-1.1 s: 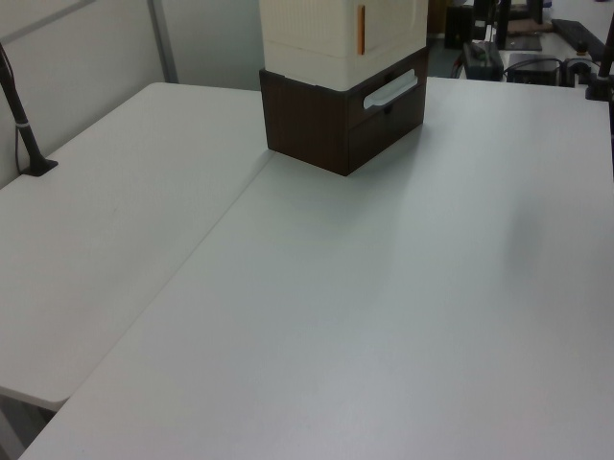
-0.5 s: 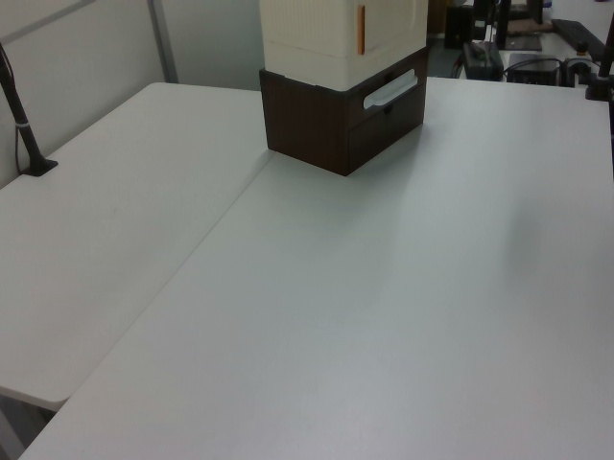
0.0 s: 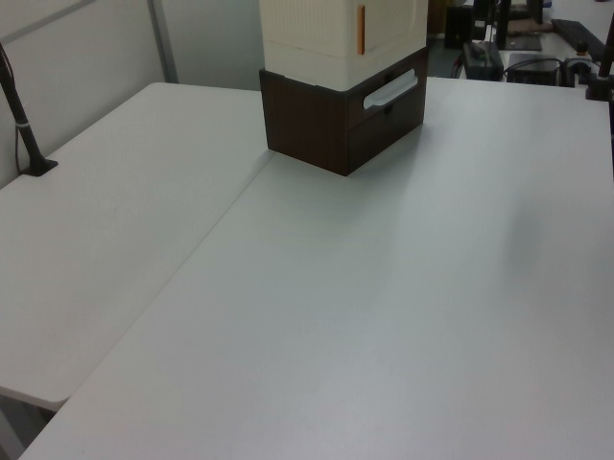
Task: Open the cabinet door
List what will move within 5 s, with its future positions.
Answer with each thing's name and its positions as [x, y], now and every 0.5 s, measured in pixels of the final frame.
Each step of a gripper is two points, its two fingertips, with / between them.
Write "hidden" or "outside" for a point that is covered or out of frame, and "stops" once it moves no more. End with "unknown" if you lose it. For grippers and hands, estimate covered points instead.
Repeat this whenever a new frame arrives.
cream cabinet door with orange handle: [390, 13] [390, 13] [390, 13] [390, 13] [390, 13] [390, 13] [389, 13] [389, 13] [395, 15] [408, 16] [423, 18]
gripper: [487, 26]/[478, 42] [474, 31]/[465, 47] [436, 33]/[425, 47] [399, 14]/[383, 20] [378, 16]/[362, 20] [367, 19]/[350, 23] [359, 18]/[353, 20] [359, 19]/[355, 20] [373, 22]/[369, 24] [400, 34]/[397, 36] [444, 39]/[434, 53]

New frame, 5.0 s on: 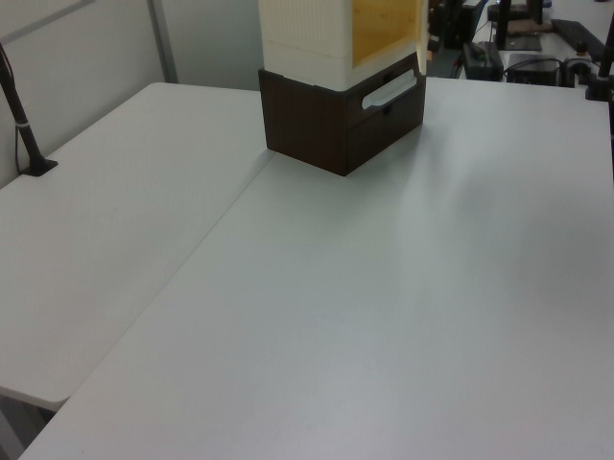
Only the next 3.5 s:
cream cabinet door with orange handle: [422, 18] [447, 15] [464, 10] [469, 8] stops
gripper: [442, 40]/[432, 53] [488, 28]/[484, 42] [526, 10]/[523, 24] outside outside [479, 3]/[464, 8] [461, 46]/[444, 59] unknown

